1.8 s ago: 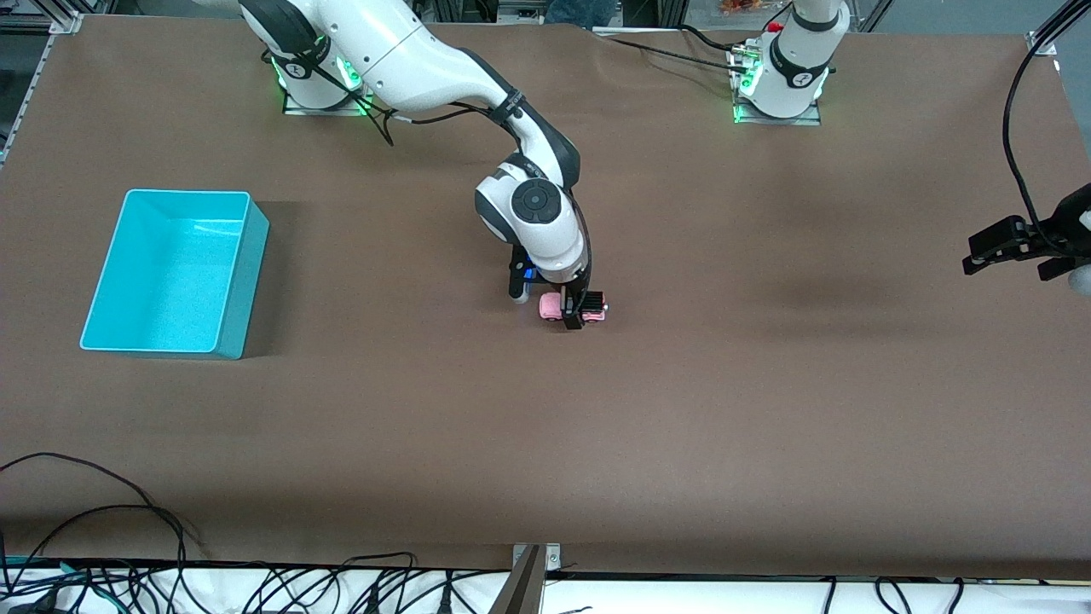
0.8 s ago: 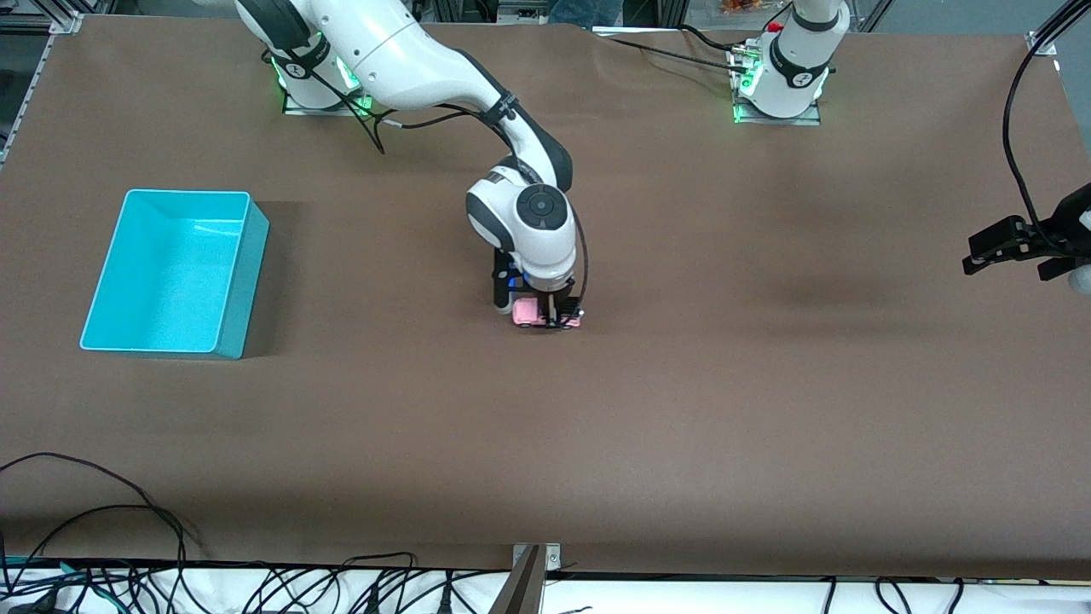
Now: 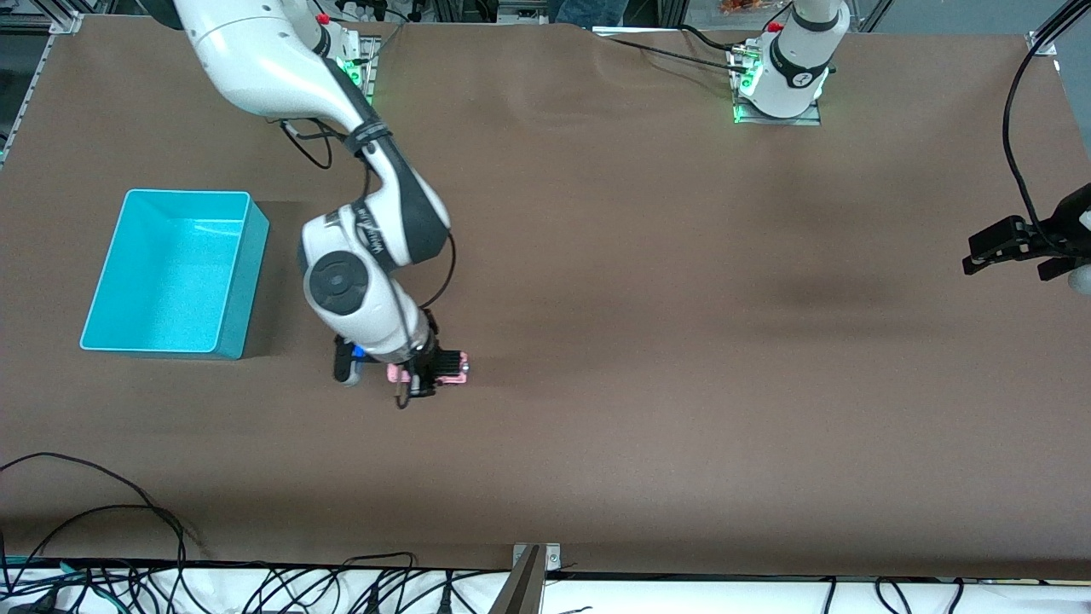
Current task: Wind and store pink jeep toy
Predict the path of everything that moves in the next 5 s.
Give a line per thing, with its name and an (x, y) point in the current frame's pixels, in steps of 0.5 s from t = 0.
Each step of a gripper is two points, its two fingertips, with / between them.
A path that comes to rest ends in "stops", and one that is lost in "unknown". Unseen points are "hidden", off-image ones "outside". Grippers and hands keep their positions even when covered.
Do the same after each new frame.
pink toy jeep: (428, 368) (390, 372) (336, 355) (279, 311) (239, 274) (195, 253) (186, 246) stops
robot's right gripper: (435, 356)/(434, 384) (387, 360)/(387, 388) (349, 349)/(351, 378) (278, 290)/(288, 313) (236, 258)/(252, 275) (184, 243)/(203, 257) (181, 234)/(200, 246) (181, 229)/(201, 239) (181, 229)/(202, 239) (159, 231)/(196, 248) (146, 264)/(190, 276)

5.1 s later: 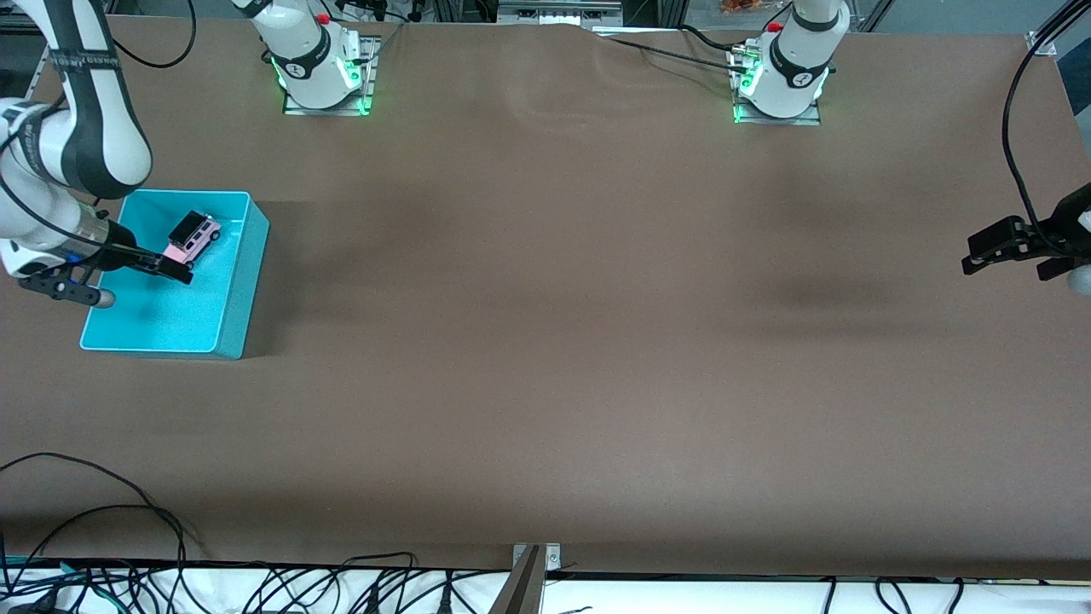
robot's right gripper: (140, 266)/(184, 279) (112, 250)/(162, 261) (91, 229)/(148, 238) (99, 220)/(159, 227) (112, 195)/(176, 197) (57, 162)/(128, 163) (34, 155)/(106, 153) (48, 165)/(118, 162) (40, 164)/(111, 161) (28, 167)/(101, 164) (28, 180)/(99, 175)

